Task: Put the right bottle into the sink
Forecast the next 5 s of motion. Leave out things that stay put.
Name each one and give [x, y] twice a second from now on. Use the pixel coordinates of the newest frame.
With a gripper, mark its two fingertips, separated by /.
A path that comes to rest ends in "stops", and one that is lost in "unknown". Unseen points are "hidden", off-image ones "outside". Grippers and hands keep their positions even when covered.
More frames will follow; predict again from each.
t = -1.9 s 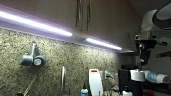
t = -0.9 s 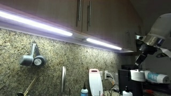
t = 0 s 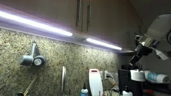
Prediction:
gripper: [132, 63]/[129, 67] [134, 70]/[132, 76] [143, 79]/[142, 86] [146, 80]/[146, 86] [147, 81]/[147, 87] [149, 82]/[149, 89] [152, 85]/[154, 94] outside outside outside [141, 89]/outside

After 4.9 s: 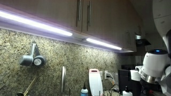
gripper: [144, 92]/outside [137, 87]/[133, 95] [137, 87]/[133, 95] [129, 84]/[125, 93] [124, 84]/[119, 93] [122, 84]/[118, 93] [122, 83]/[118, 92] [120, 82]/[115, 90] [114, 75]/[109, 82] [107, 68]/[100, 71] [106, 65]/[99, 69]

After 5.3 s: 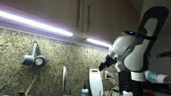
gripper: [107, 67]/[100, 70] [117, 75]/[110, 80] [117, 76]/[111, 82] [118, 76]/[112, 82] [123, 80]/[117, 85] [126, 85]/[119, 90] [124, 85]/[118, 90] [125, 86]/[119, 92] [126, 87]/[120, 93] [128, 87]/[122, 93] [131, 87]/[125, 93]

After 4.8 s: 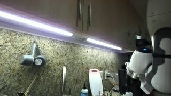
gripper: [130, 87]/[124, 93] [133, 88]/[127, 95] [131, 91]/outside [123, 89]/outside [124, 89]/[118, 95] [128, 90]/outside [129, 89]/[122, 95] [129, 89]/[123, 95] [129, 90]/[122, 95] [129, 90]/outside [128, 91]/outside

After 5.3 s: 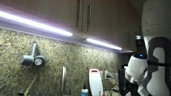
gripper: [129, 90]/outside [129, 90]/outside [129, 90]/outside [130, 90]/outside [130, 90]/outside [130, 90]/outside [130, 90]/outside [131, 92]/outside [134, 95]/outside outside outside

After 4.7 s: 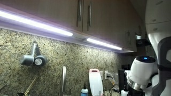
gripper: outside [131, 95]/outside [131, 95]/outside [131, 95]/outside [134, 95]/outside [130, 95]/outside outside [127, 91]/outside stops

